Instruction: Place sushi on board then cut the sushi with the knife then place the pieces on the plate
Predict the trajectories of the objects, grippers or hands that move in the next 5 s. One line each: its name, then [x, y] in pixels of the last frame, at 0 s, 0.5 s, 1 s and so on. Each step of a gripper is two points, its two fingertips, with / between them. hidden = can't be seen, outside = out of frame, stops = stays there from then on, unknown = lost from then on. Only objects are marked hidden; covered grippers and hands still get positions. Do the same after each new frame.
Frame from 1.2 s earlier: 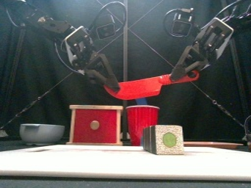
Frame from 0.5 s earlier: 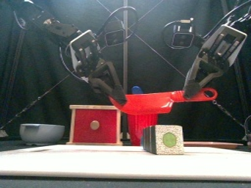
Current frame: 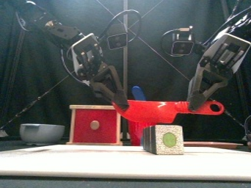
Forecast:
red plastic knife: [165, 110] [165, 114] [165, 120] [166, 130] [165, 134] [163, 121] [166, 114] [167, 114] [169, 126] [170, 124] [170, 110]
robot's left gripper: [119, 96]/[119, 92] [119, 100]/[119, 96] [119, 104]/[119, 100] [118, 117]/[118, 114] [119, 121]/[119, 119] [121, 108]/[121, 105] [121, 95]/[120, 90] [120, 100]/[120, 95] [120, 111]/[119, 107] [118, 115]/[117, 111] [118, 97]/[117, 91]
robot's right gripper: [191, 100]/[190, 101] [192, 103]/[191, 104] [190, 106]/[189, 107] [194, 119]/[193, 120] [193, 123]/[192, 124] [185, 111]/[185, 112] [192, 98]/[191, 99] [193, 99]/[192, 100] [197, 112]/[197, 113] [206, 117]/[205, 118] [200, 97]/[199, 98]

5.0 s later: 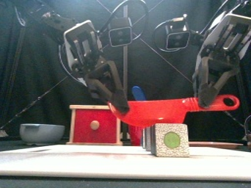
red plastic knife: [170, 111] [175, 98] [176, 104] [178, 110] [178, 109] [177, 107] [178, 113] [179, 127] [182, 127] [190, 107] [197, 88]
robot's left gripper: [118, 99]/[117, 93] [119, 85]/[118, 78] [119, 90]/[117, 83] [119, 94]/[118, 87] [119, 93]/[118, 86] [120, 92]/[119, 85] [119, 96]/[118, 90] [116, 111]/[115, 105] [113, 113]/[111, 107] [115, 103]/[113, 95] [123, 74]/[121, 56]
robot's right gripper: [200, 98]/[199, 100] [204, 83]/[203, 85] [211, 91]/[209, 93] [212, 96]/[211, 98] [210, 94]/[208, 96] [208, 91]/[207, 93] [210, 98]/[209, 99] [214, 112]/[213, 113] [225, 113]/[224, 115] [223, 102]/[221, 103] [214, 72]/[212, 74]

